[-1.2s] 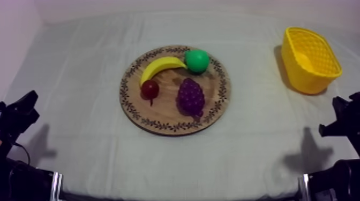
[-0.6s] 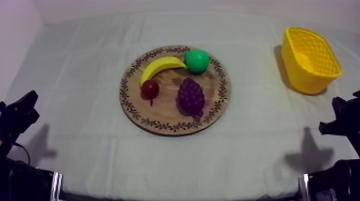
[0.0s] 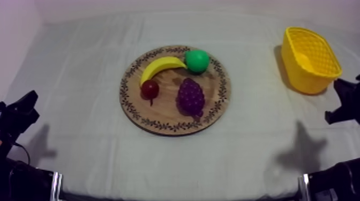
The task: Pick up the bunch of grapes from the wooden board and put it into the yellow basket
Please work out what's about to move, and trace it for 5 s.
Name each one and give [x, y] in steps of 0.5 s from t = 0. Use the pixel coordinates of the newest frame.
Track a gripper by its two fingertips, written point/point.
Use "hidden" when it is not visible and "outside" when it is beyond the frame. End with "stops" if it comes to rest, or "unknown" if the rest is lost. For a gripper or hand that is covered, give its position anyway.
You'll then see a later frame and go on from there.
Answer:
purple bunch of grapes: [191, 98] [191, 98] [191, 98] [191, 98] [191, 98] [191, 98] [191, 98] [191, 98] [191, 98] [192, 97] [197, 89]
robot's right gripper: [339, 85]/[340, 85] [322, 25]/[323, 25] outside outside [203, 9]/[203, 9] [195, 35]/[196, 35] [177, 44]/[220, 34] [178, 82]/[215, 69] [177, 95]/[211, 81] [176, 100]/[209, 87] [182, 90]/[204, 83]

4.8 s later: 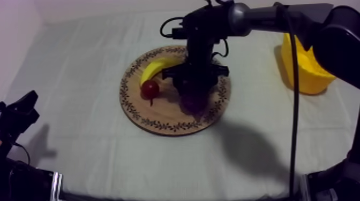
purple bunch of grapes: [194, 96] [201, 79] [242, 65] [282, 52] [323, 38] [309, 56] [299, 59] stops
robot's right gripper: [181, 92]/[204, 85] [189, 73]/[211, 67] [248, 9]/[271, 7] outside [312, 28]/[329, 28] [299, 48]/[324, 46] [306, 33]/[334, 32] [330, 22]/[353, 21] [334, 53]/[353, 50] [333, 87]/[338, 86] [333, 95]/[334, 95]

